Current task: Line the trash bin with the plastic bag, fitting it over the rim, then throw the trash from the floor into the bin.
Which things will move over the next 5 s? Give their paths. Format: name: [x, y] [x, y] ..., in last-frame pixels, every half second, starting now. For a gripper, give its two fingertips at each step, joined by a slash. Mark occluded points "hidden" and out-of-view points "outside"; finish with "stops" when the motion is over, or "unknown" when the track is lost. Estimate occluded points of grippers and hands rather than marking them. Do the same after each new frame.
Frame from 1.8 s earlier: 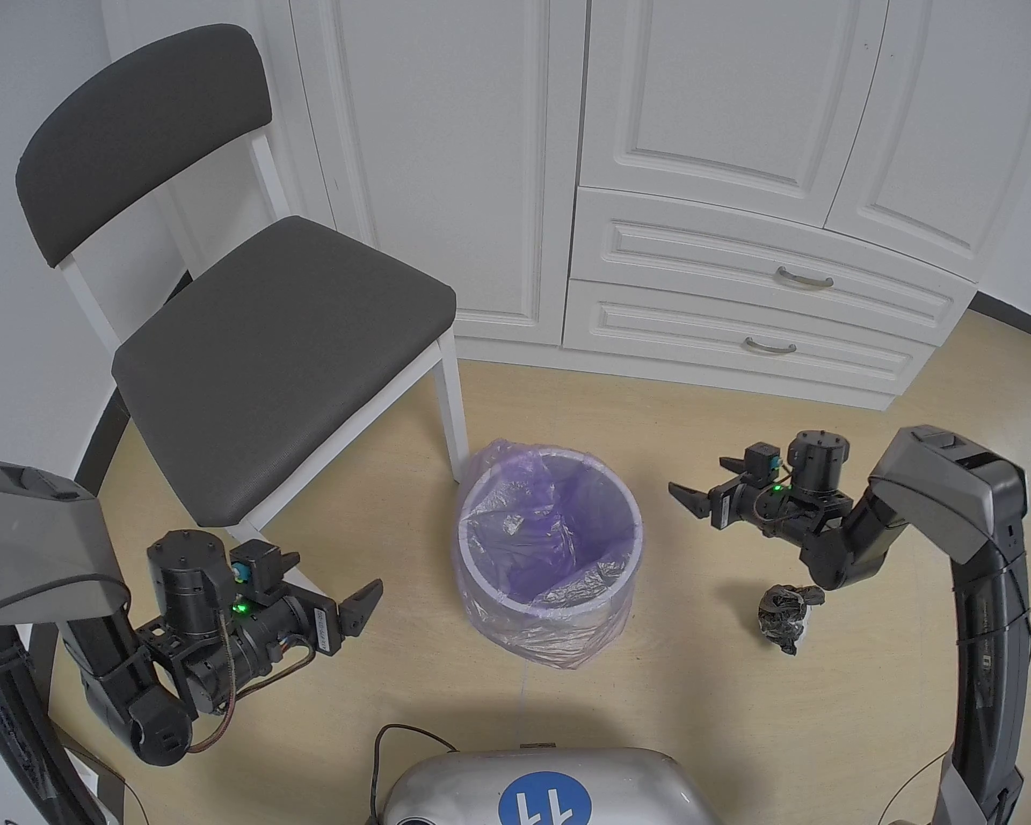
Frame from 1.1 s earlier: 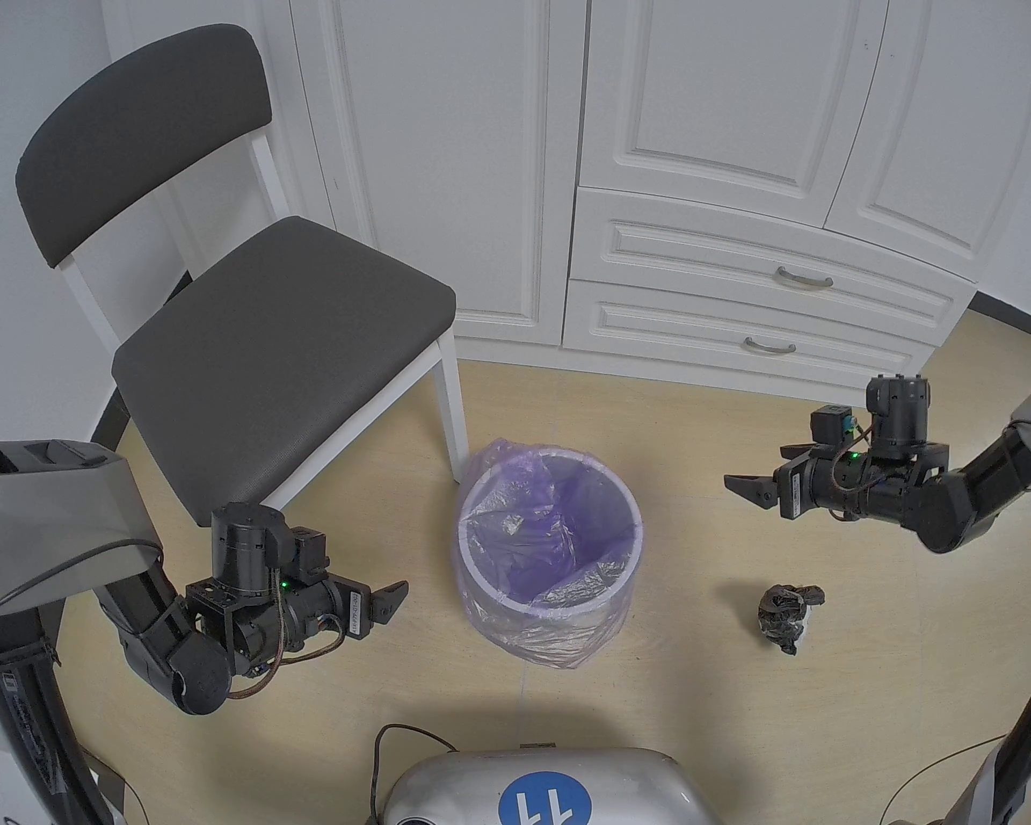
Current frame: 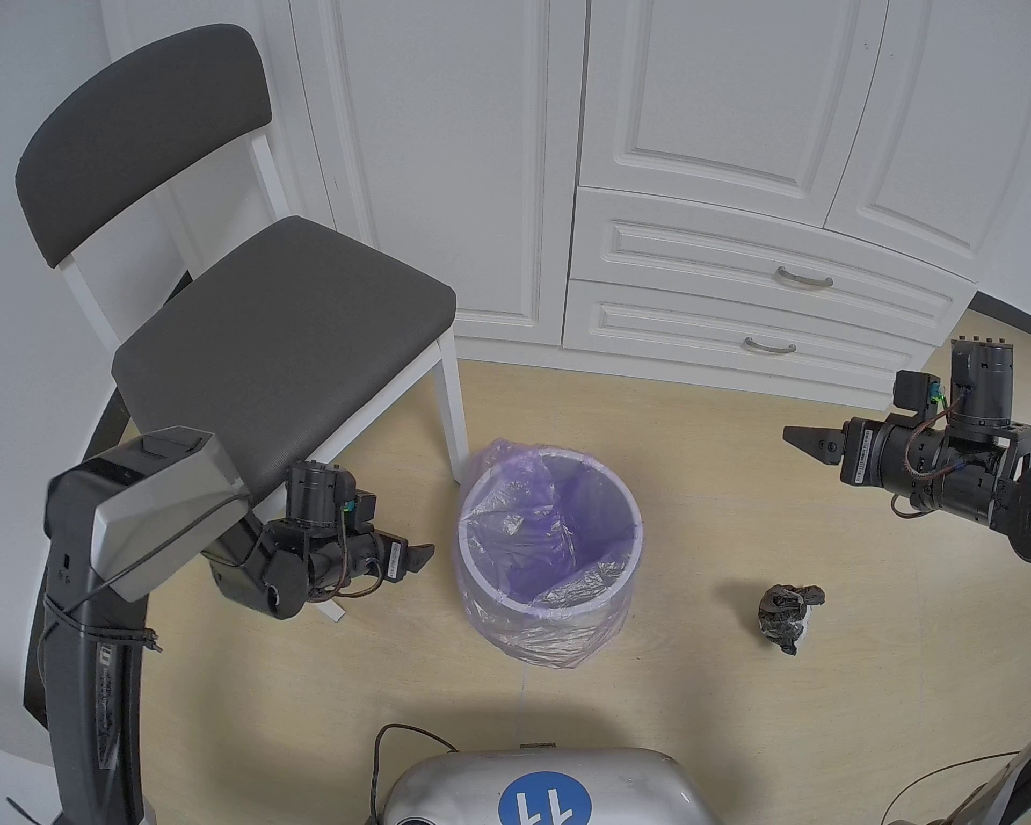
robot's left gripper: [368, 526]/[430, 546] [413, 531]/[470, 551] [420, 533]/[474, 551] [416, 552]/[467, 577] [412, 565]/[460, 602] [459, 541]/[506, 586] [457, 561]/[501, 607] [458, 572]/[494, 624] [492, 576]/[509, 603] [474, 577]/[476, 579] [477, 564]/[478, 567]
robot's right gripper: [788, 434]/[849, 440] [800, 426]/[858, 436] [790, 447]/[849, 454] [780, 467]/[840, 472] [783, 464]/[843, 469] [786, 461]/[845, 466] [786, 461]/[845, 466] [781, 467]/[841, 471] [781, 466]/[842, 470] [781, 469]/[842, 472] [780, 484]/[840, 481]

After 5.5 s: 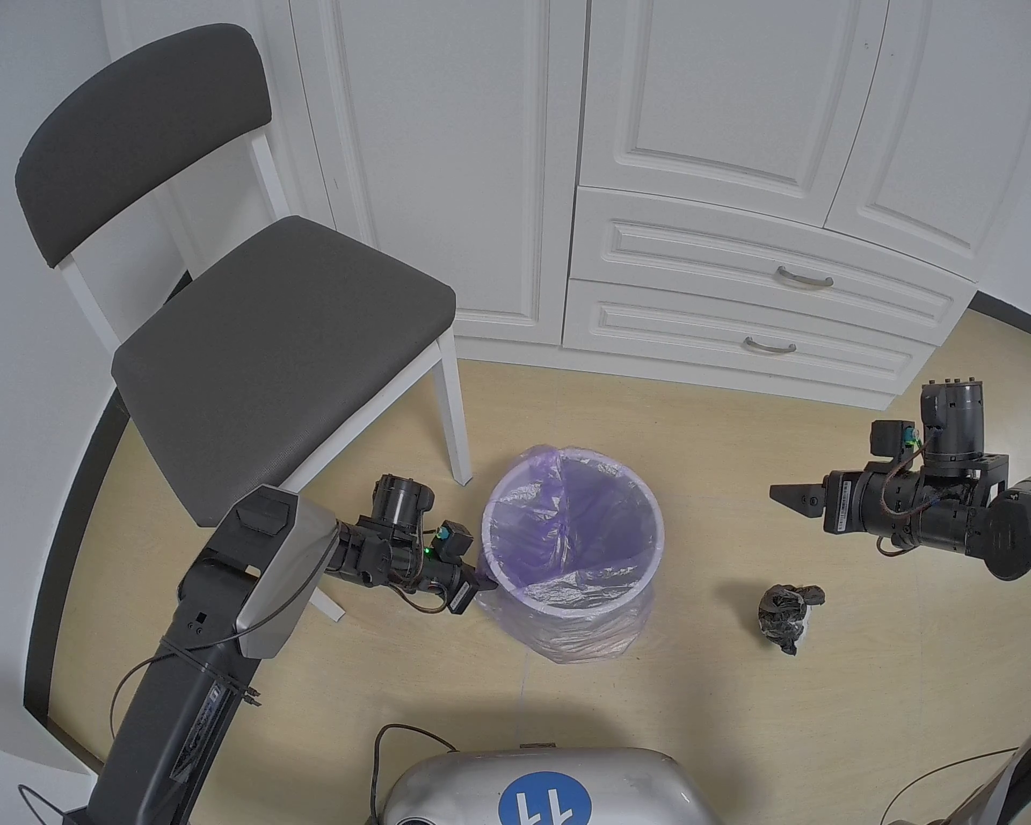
robot's left gripper: [495, 579]/[496, 582] [495, 585]/[499, 590] [468, 558]/[499, 599] [423, 559]/[457, 608] [394, 536]/[438, 600] [312, 468]/[383, 538] [204, 503]/[278, 566] [183, 533]/[250, 592] [180, 553]/[245, 608] [182, 560]/[248, 618] [183, 561]/[250, 621]
robot's right gripper: [775, 492]/[836, 489] [771, 498]/[832, 494] [771, 499]/[833, 495] [781, 508]/[844, 496] [818, 517]/[881, 489] [849, 502]/[913, 470] [880, 506]/[939, 482] [850, 505]/[905, 514] [807, 575]/[858, 576] [787, 581]/[834, 591] [775, 591]/[823, 603]

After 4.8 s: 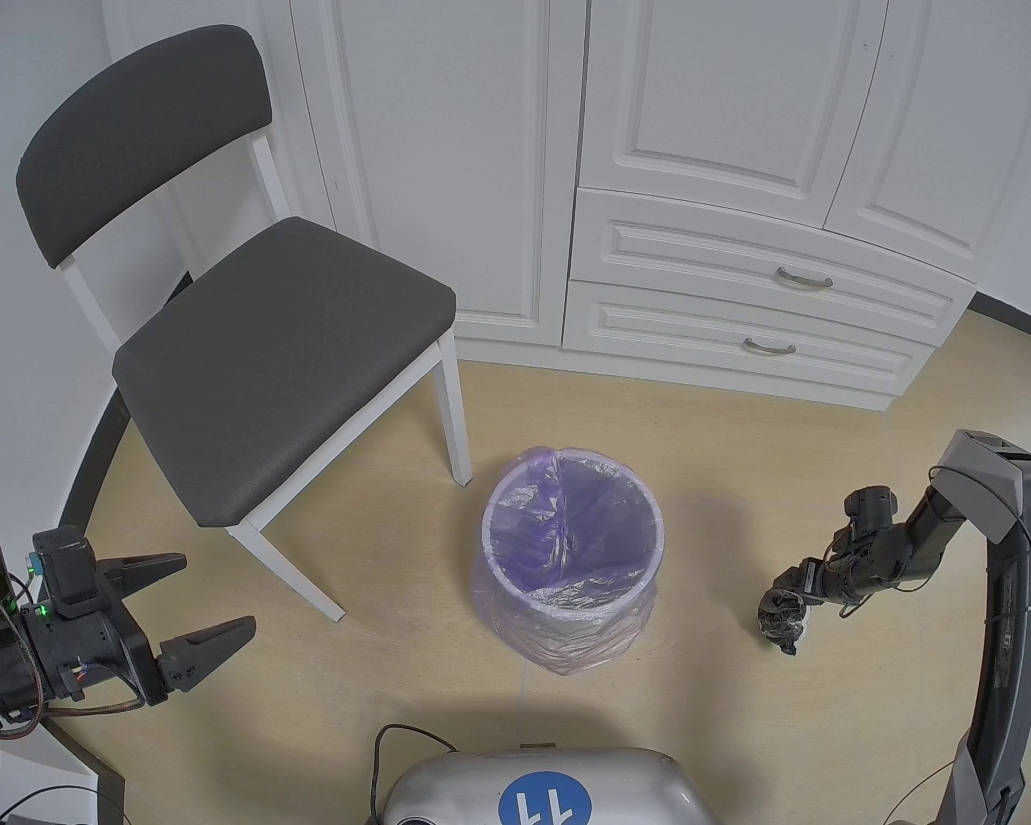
crumpled black wrapper with white label: [786, 617] [781, 614] [780, 611] [782, 611] [783, 612] [789, 599] [799, 543] [857, 494] [931, 413] [953, 390] [981, 351]
robot's left gripper: [183, 560]/[249, 620] [195, 571]/[261, 634] [216, 595]/[282, 667] [227, 611]/[293, 684] [228, 613]/[294, 686] [225, 610]/[291, 684] [206, 592]/[272, 671] [199, 570]/[266, 648] [171, 526]/[242, 577] [145, 510]/[217, 555] [142, 506]/[213, 550]
robot's right gripper: [779, 587]/[827, 598] [766, 572]/[814, 589] [755, 568]/[804, 586] [754, 581]/[803, 597] [778, 603]/[786, 605] [789, 591]/[793, 592] [798, 534]/[801, 535] [861, 493]/[864, 494] [940, 422]/[944, 423] [968, 392]/[971, 393] [1024, 352]/[1025, 352]

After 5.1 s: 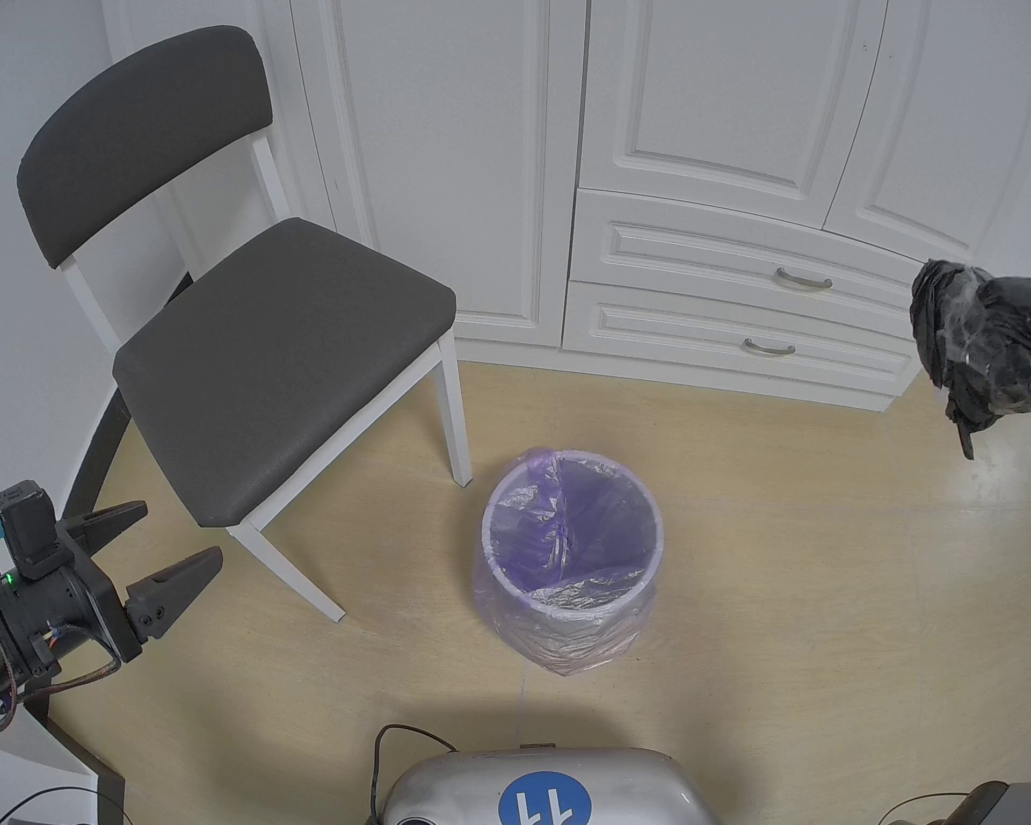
translucent purple plastic bag: [569, 559] [569, 559] [568, 566] [566, 574] [566, 579] [567, 580] [567, 580] [567, 580] [567, 580] [570, 577] [575, 573]
crumpled black wrapper with white label: [987, 342] [957, 303] [828, 369] [686, 430] [617, 479] [581, 497] [559, 503] [577, 548] [576, 561] [578, 566] [579, 571]
robot's left gripper: [143, 507]/[215, 550] [139, 475]/[211, 512] [134, 466]/[207, 499] [133, 490]/[207, 522] [137, 519]/[211, 559] [131, 533]/[202, 570] [129, 528]/[200, 565] stops
robot's right gripper: outside [1017, 285]/[1016, 287] [877, 262]/[879, 268] [682, 379]/[686, 383] [628, 463]/[632, 466] [582, 480]/[586, 482] [557, 477]/[561, 480] [574, 522]/[578, 524] [574, 548]/[578, 550] [584, 549]/[587, 551] [578, 555]/[581, 557]

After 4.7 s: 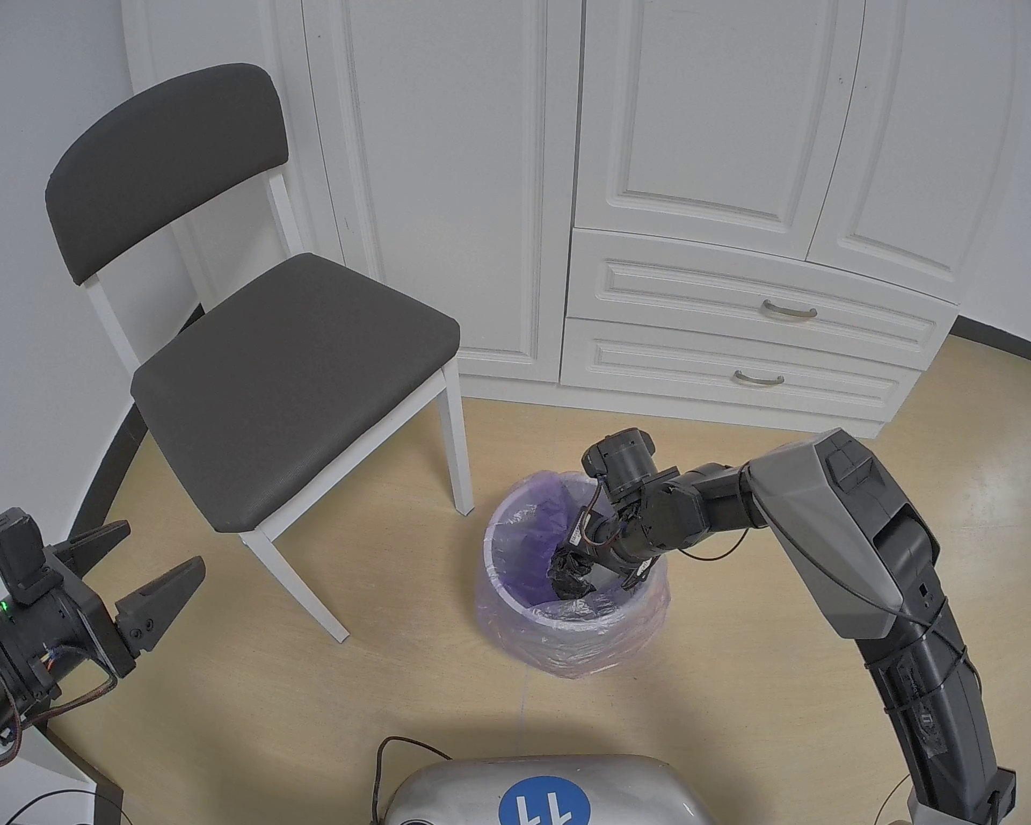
crumpled black wrapper with white label: [582, 569] [578, 573] [573, 575] [568, 584] stops
robot's left gripper: [126, 526]/[197, 561] [127, 530]/[198, 563] [127, 530]/[198, 565] [131, 533]/[202, 567] [132, 535]/[204, 569] [142, 545]/[215, 580] [133, 510]/[205, 537] [136, 466]/[207, 492] [132, 432]/[203, 456] [112, 424]/[183, 444] [58, 420]/[120, 438]
robot's right gripper: [585, 555]/[588, 557] [577, 562]/[580, 563] [554, 536]/[598, 562] [549, 527]/[605, 562] [551, 501]/[609, 539] [556, 536]/[626, 552] [652, 507]/[723, 479] [724, 379]/[797, 374] [815, 309]/[890, 317] [944, 290]/[1011, 315] outside

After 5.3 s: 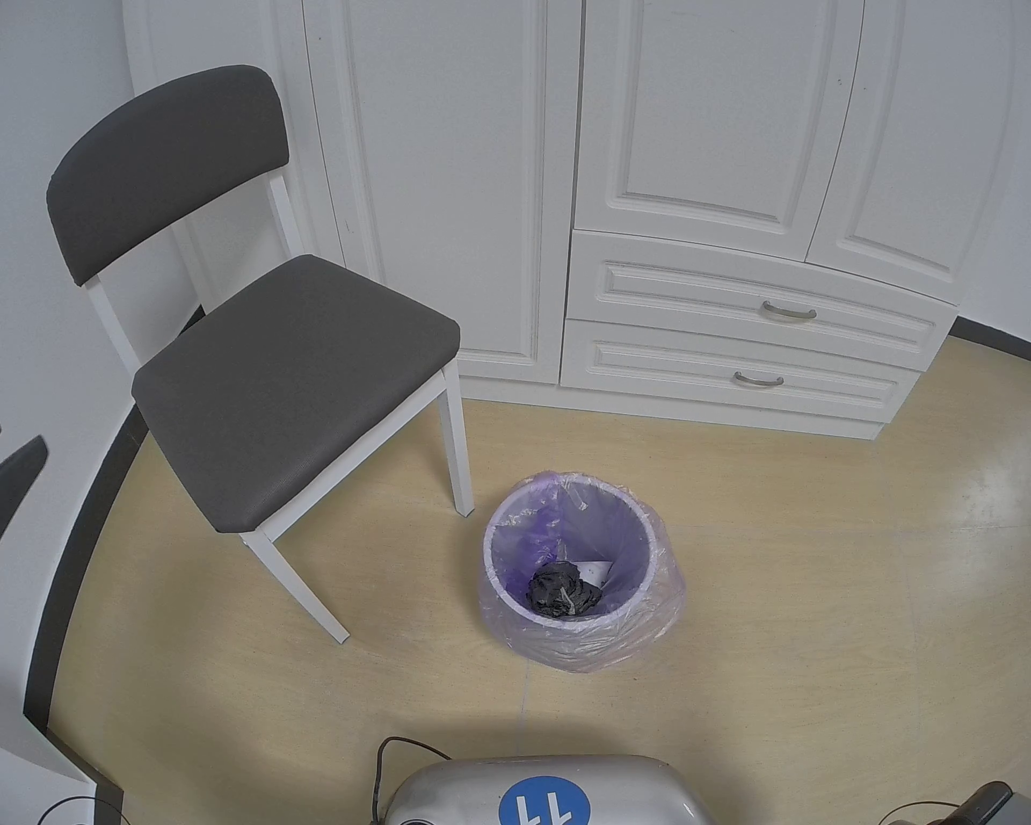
robot's left gripper: outside/[38, 441] outside outside outside [15, 675]/[86, 703] [40, 689]/[113, 724] [49, 693]/[125, 734] stops
robot's right gripper: outside outside outside outside [1002, 662]/outside [971, 690]/[1024, 658] [948, 715]/[1007, 672] stops

